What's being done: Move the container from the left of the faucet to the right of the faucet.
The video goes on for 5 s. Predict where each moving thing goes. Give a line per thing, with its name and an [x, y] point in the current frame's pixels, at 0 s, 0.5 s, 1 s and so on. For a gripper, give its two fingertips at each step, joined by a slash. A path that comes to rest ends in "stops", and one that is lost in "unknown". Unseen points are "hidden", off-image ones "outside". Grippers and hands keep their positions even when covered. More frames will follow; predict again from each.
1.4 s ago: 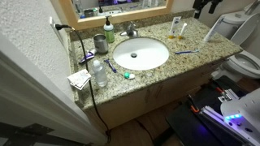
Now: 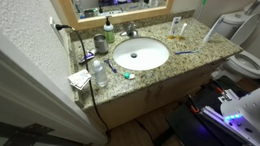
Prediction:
gripper: outside/[146, 2] outside [130, 4]/[117, 6] [122, 7]/[109, 9] [122, 15]/[110, 17] [117, 18]/[105, 20] [117, 18]/[105, 19] [114, 16]/[101, 16] [115, 20]/[102, 20] [113, 22]/[101, 22] [113, 22]/[102, 22]

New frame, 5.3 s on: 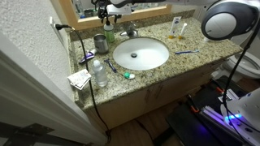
green soap pump bottle: [109, 32] [109, 32] [109, 32] [108, 28] [113, 10] hidden hidden hidden [145, 2] [149, 9] [151, 15]
gripper: [115, 22]/[103, 23] [112, 23]/[104, 24] [109, 23]/[106, 23] [109, 21]/[105, 22] outside outside outside outside outside outside [156, 5]/[152, 4]

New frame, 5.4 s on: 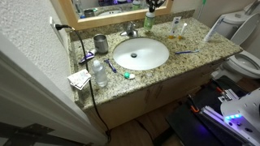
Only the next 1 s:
gripper: [154, 11]/[150, 9] [151, 13]/[147, 11] [150, 14]/[147, 13]

